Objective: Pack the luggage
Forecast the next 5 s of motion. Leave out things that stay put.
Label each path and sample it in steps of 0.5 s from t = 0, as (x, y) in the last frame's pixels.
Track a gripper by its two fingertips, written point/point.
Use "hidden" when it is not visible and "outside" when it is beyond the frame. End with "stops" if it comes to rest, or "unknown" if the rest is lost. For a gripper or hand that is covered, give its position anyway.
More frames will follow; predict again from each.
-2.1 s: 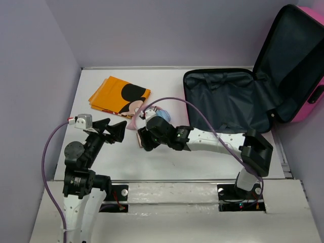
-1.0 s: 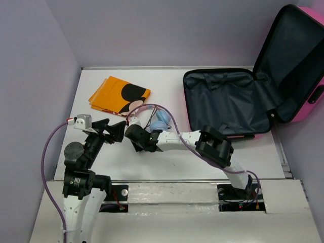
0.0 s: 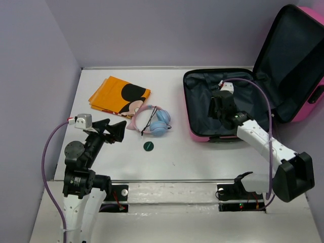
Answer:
round dark green compact: (148, 146) hidden hidden (156, 139) hidden hidden hidden hidden hidden (198, 115) hidden
pink and blue cat-ear headphones: (151, 120) (151, 120) (151, 120) (151, 120) (151, 120) (151, 120) (151, 120) (171, 112) (202, 99) (220, 98) (221, 103)
robot's right gripper: (211, 109)/(220, 110) (165, 131)/(172, 127) (145, 148)/(153, 143) (152, 144)/(152, 144) (202, 97)/(202, 97) (186, 105)/(202, 104) (157, 112)/(171, 106) (163, 118)/(170, 115) (189, 91)/(198, 89) (233, 94)/(248, 97) (176, 90)/(190, 90)

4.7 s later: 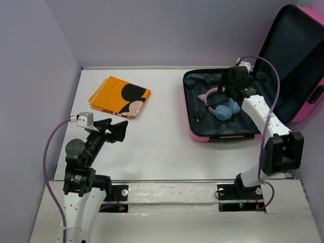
folded orange Mickey Mouse cloth: (120, 97) (120, 97) (120, 97) (127, 105) (135, 114) (139, 119) (140, 119) (143, 120) (180, 98) (217, 81) (222, 91)
robot's left gripper: (112, 118)/(127, 120) (111, 118)/(127, 120) (111, 118)/(127, 120) (113, 118)/(128, 119) (117, 117)/(130, 114) (111, 112)/(124, 110) (116, 113)/(124, 112) (125, 113)/(125, 113) (137, 98)/(137, 98) (203, 67)/(213, 67) (169, 89)/(184, 89)
robot's right gripper: (223, 90)/(240, 93) (152, 96)/(167, 96) (138, 105)/(148, 110) (137, 110)/(137, 110) (160, 125)/(160, 125) (163, 125)/(163, 125) (163, 126)/(163, 126) (164, 123)/(164, 123) (172, 90)/(172, 90) (239, 80)/(247, 82) (236, 75)/(251, 79)

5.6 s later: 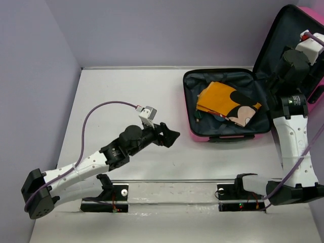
pink hard-shell suitcase: (258, 84) (258, 84) (258, 83) (238, 87) (234, 90) (231, 93) (227, 96) (223, 96) (187, 93) (157, 93) (153, 93)
robot's left gripper: (166, 127)/(179, 133) (168, 132)/(181, 138) (169, 132)/(182, 138) (166, 128)/(179, 133) (138, 119)/(154, 119) (150, 125)/(164, 125) (171, 131)/(185, 134) (183, 127)/(195, 130) (164, 128)/(177, 127) (138, 120)/(152, 118) (112, 78)/(125, 69)
robot's right gripper: (301, 64)/(322, 74) outside outside (257, 74)/(260, 74) (179, 104)/(188, 97) (241, 58)/(244, 57) (283, 67)/(298, 80) (267, 96)/(272, 111) (235, 97)/(239, 108) (194, 109)/(199, 115) (201, 103)/(210, 107)

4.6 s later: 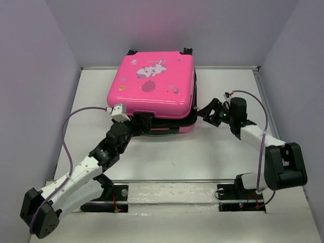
pink hard-shell suitcase: (153, 93) (153, 93) (154, 93) (155, 93) (160, 95) (164, 100) (168, 100) (164, 94) (151, 92) (132, 93) (125, 97)
robot's left gripper: (135, 120)/(150, 118) (96, 72)/(107, 61) (110, 97)/(115, 85) (116, 95)/(113, 83) (118, 98)/(118, 86) (126, 117)/(129, 106) (133, 120)/(136, 110) (132, 113)/(137, 105) (126, 97)/(134, 89) (141, 118)/(151, 117) (141, 137)/(150, 133)
robot's right gripper: (196, 113)/(203, 118) (204, 101)/(209, 103) (199, 92)/(207, 95) (194, 91)/(200, 97) (199, 91)/(204, 99) (200, 88)/(204, 95) (218, 92)/(222, 101) (211, 104)/(212, 105) (202, 106)/(203, 107) (163, 126)/(164, 127) (174, 120)/(178, 119)

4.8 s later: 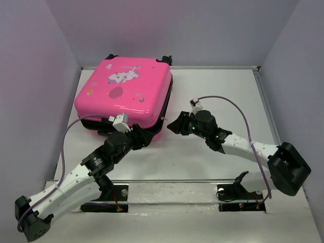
pink hard-shell suitcase: (125, 97) (125, 97) (125, 96) (125, 96) (128, 92) (130, 90) stops
robot's left gripper: (144, 135)/(153, 133) (131, 134)/(140, 128) (130, 132)/(137, 126) (130, 132)/(135, 129) (137, 128)/(140, 126) (146, 123)/(147, 122) (146, 122)/(146, 122) (146, 123)/(146, 123) (145, 123)/(145, 123) stops
robot's right gripper: (168, 125)/(173, 125) (167, 121)/(172, 116) (163, 123)/(166, 117) (163, 119)/(164, 118) (169, 119)/(170, 119) (167, 140)/(167, 140) (171, 107)/(180, 102) (176, 109)/(182, 105) (171, 115)/(175, 109) (169, 113)/(172, 108) (170, 111)/(172, 109)

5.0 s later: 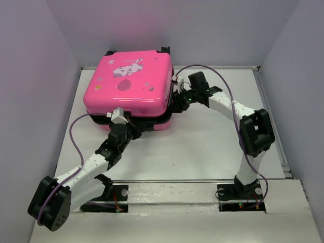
pink hard-shell suitcase: (130, 90) (130, 90) (132, 90) (137, 87) (139, 89) (145, 92) (154, 96) (163, 99) (169, 105) stops
robot's left gripper: (144, 124)/(144, 124) (143, 124)/(143, 124) (145, 123)/(145, 123) (151, 120)/(151, 120) (149, 118)/(161, 115) (88, 87)/(96, 74) (100, 110)/(104, 97) (123, 131)/(130, 120) (105, 88)/(117, 79) (113, 98)/(118, 87) (120, 94)/(121, 84)
robot's right gripper: (170, 111)/(172, 109) (170, 111)/(170, 110) (171, 118)/(171, 118) (170, 121)/(170, 121) (176, 131)/(176, 131) (185, 93)/(196, 93) (181, 86)/(192, 89) (202, 85)/(213, 89) (207, 87)/(218, 92) (205, 89)/(215, 93) (205, 90)/(215, 94)

